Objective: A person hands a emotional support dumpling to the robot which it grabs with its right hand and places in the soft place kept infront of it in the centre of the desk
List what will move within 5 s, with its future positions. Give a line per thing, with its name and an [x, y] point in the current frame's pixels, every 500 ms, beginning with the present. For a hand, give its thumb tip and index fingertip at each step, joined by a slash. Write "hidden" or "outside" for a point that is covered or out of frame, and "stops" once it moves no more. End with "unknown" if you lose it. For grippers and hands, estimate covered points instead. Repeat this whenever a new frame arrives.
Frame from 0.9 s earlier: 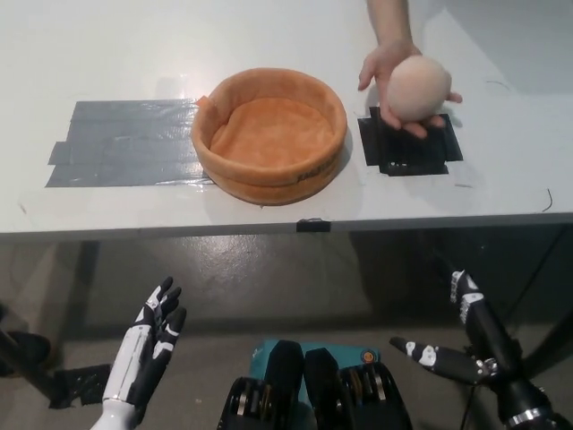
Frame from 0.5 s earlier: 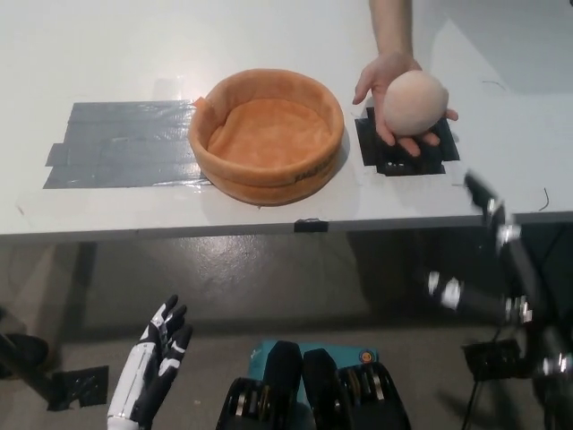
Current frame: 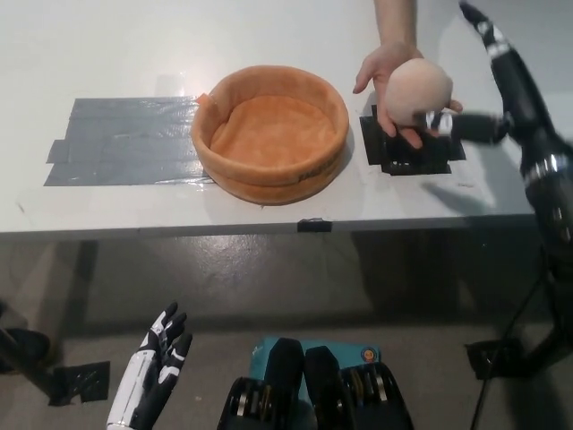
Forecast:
pale pink plush dumpling: [418, 92] [422, 88] [416, 81] [406, 87] [421, 69] [414, 5] hidden [256, 57] [231, 112] [251, 109] [249, 109]
left robot hand: [188, 336]/[175, 304] [188, 330]/[175, 297] [196, 323]/[178, 288] [199, 316]/[180, 281] [198, 309]/[181, 275] [200, 309]/[182, 274] [198, 308]/[184, 274] [198, 304]/[185, 271] [201, 303]/[185, 268] [201, 298]/[186, 263] [203, 281]/[186, 247]
right robot hand: [415, 117]/[462, 4] [407, 85]/[442, 0] [401, 121]/[416, 41] [391, 118]/[410, 50] [404, 86]/[439, 31] [400, 7]/[435, 2] outside [242, 72]/[270, 18] [252, 136]/[259, 46] [252, 79]/[289, 3] [319, 68]/[383, 0]
human hand: [355, 91]/[393, 135] [361, 87]/[396, 134] [358, 82]/[389, 136] [346, 87]/[376, 143] [361, 77]/[397, 127] [357, 5]/[381, 46] outside outside outside outside outside

